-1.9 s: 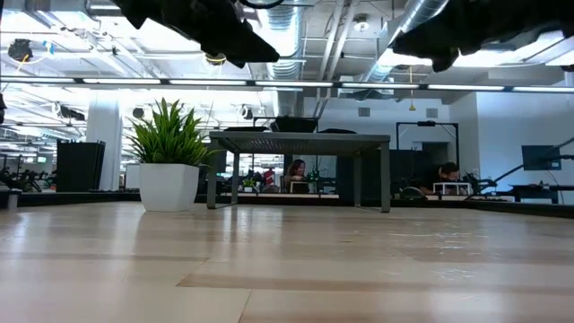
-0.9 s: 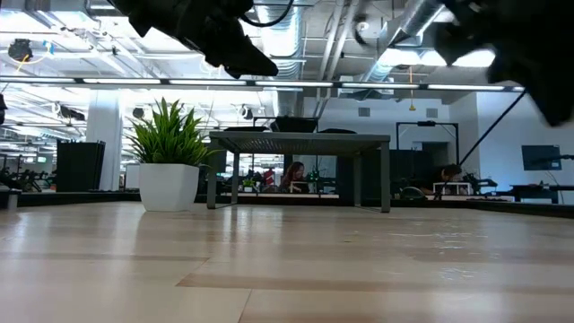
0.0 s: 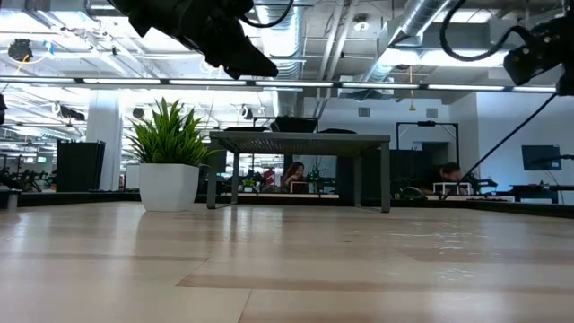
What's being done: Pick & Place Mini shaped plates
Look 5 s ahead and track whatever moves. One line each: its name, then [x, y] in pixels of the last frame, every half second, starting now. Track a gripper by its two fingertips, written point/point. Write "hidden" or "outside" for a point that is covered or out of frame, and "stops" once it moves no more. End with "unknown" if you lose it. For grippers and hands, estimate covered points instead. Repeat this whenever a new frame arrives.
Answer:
dark angular mini plate: hidden hidden hidden hidden [313, 51] [312, 83] [305, 109] [298, 122] stops
robot's left gripper: [275, 72]/[273, 68] [275, 72]/[273, 69] [275, 72]/[273, 69] [275, 69]/[273, 66] outside outside outside outside outside [207, 60]/[203, 48] outside
robot's right gripper: outside outside outside outside [338, 72]/[338, 72] [306, 79]/[306, 79] [298, 110]/[298, 110] [298, 107]/[298, 104] [334, 82]/[332, 79] [399, 62]/[393, 67] [394, 79]/[389, 84]

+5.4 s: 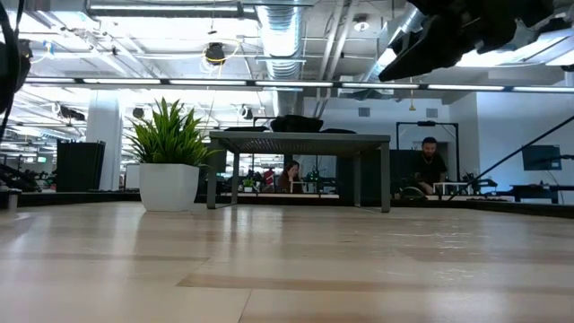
dark shallow mini plate: hidden hidden [39, 166] [141, 174] [134, 181] [145, 177] [145, 169] [151, 159] [168, 160] [240, 141] [329, 61]
robot's left gripper: outside outside [42, 162]/[42, 161] [147, 163]/[147, 162] [133, 184]/[133, 183] [150, 174]/[150, 173] [147, 169]/[148, 168] [163, 163]/[163, 162] [182, 173]/[185, 164] [195, 171]/[197, 163] [189, 160]/[187, 150]
robot's right gripper: [386, 75]/[381, 78] [367, 45]/[363, 46] [341, 34]/[334, 33] [257, 119]/[234, 105] [194, 158]/[183, 146] [179, 146]/[168, 134] [192, 162]/[179, 150] [186, 155]/[185, 155] [198, 168]/[197, 167] [260, 125]/[260, 125] [346, 52]/[346, 52]

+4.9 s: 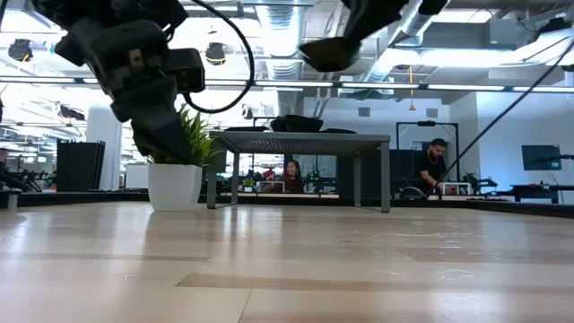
dark shallow mini plate: [328, 54] [333, 89] [338, 124] [338, 131] stops
robot's left gripper: [192, 161]/[190, 152] [192, 156]/[189, 146] [194, 154]/[191, 144] [195, 153]/[192, 143] [195, 153]/[192, 143] [195, 153]/[192, 143] [195, 153]/[193, 143] [199, 150]/[193, 142] [221, 154]/[220, 147] [219, 149]/[217, 141] [220, 147]/[219, 139]
robot's right gripper: [339, 49]/[339, 49] [351, 93]/[351, 92] [350, 124]/[350, 124] [354, 125]/[352, 124] [349, 118]/[346, 116] [374, 56]/[372, 57] outside outside outside outside outside

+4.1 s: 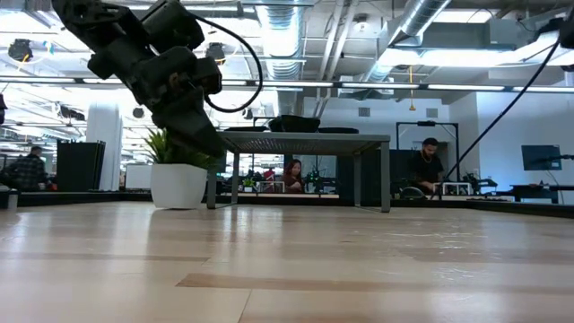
dark shallow mini plate: hidden hidden hidden hidden hidden hidden [427, 175] [390, 145] [353, 114] [342, 118] [345, 129]
robot's left gripper: [222, 154]/[221, 148] [219, 148]/[217, 140] [220, 147]/[219, 139] [220, 148]/[218, 139] [220, 148]/[218, 140] [220, 148]/[218, 140] [223, 145]/[221, 137] [227, 141]/[225, 132] [232, 134]/[231, 125] stops
robot's right gripper: outside outside outside outside outside outside [447, 179]/[447, 179] [356, 81]/[356, 81] [339, 87]/[339, 87] [342, 107]/[342, 107] [343, 112]/[341, 110]

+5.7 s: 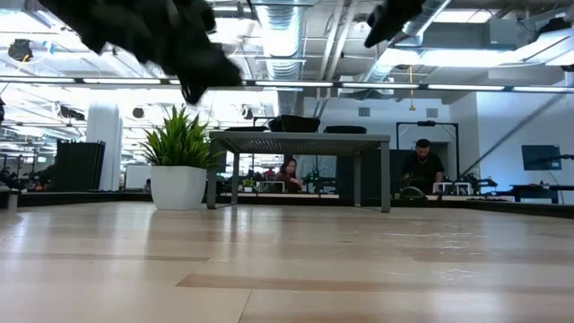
robot's left gripper: [244, 92]/[242, 82] [165, 33]/[159, 24] [146, 34]/[140, 24] [155, 53]/[149, 45] [160, 75]/[156, 68] [162, 82]/[157, 75] stops
robot's right gripper: [367, 47]/[365, 50] [413, 92]/[411, 94] [433, 117]/[431, 119] stops

